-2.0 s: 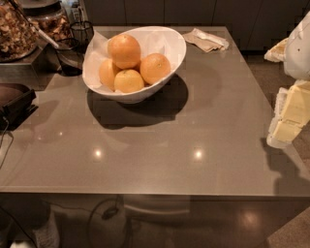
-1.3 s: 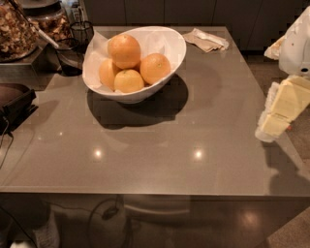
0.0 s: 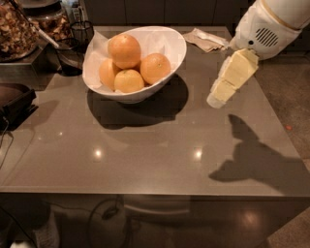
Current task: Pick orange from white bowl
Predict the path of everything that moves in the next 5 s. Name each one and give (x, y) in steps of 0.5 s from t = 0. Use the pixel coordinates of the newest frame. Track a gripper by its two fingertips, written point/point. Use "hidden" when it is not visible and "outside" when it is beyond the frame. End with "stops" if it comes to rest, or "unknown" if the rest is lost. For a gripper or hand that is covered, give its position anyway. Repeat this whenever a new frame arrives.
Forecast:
robot gripper with yellow fingers: (214, 104)/(230, 44) (189, 90)/(206, 36) (179, 84)/(196, 33) (169, 76)/(188, 28) (153, 62)/(173, 18) (142, 61)/(160, 18) (139, 61)/(158, 19) (135, 61)/(153, 21) (131, 62)/(149, 22) (124, 64)/(140, 24) (118, 65)/(133, 26)

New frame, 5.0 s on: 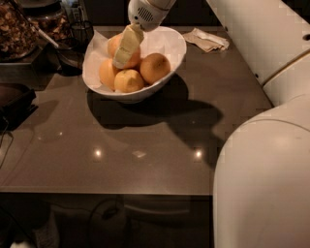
orange: (125, 51) (125, 51) (125, 51) (125, 51) (125, 51) (125, 51) (125, 51) (124, 48) (122, 40) (119, 37) (117, 34)
robot gripper with yellow fingers: (118, 65)/(133, 26) (117, 65)/(131, 26) (119, 65)/(132, 27) (117, 67)/(129, 30) (117, 67)/(128, 31) (119, 66)/(127, 37) (121, 65)/(127, 40) (119, 63)/(127, 37) (115, 56)/(124, 30) (112, 53)/(123, 26) (109, 50)/(121, 23)

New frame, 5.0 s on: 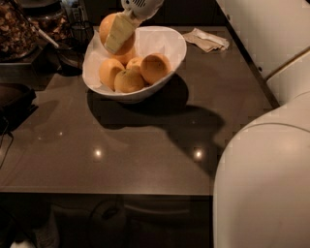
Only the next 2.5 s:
orange: (117, 34) (117, 34) (115, 34) (110, 31) (107, 31) (104, 31)
robot gripper with yellow fingers: (109, 50)/(121, 23) (109, 50)/(120, 23) (107, 51)/(118, 23) (103, 48)/(114, 20) (99, 48)/(111, 20) (95, 48)/(108, 20)

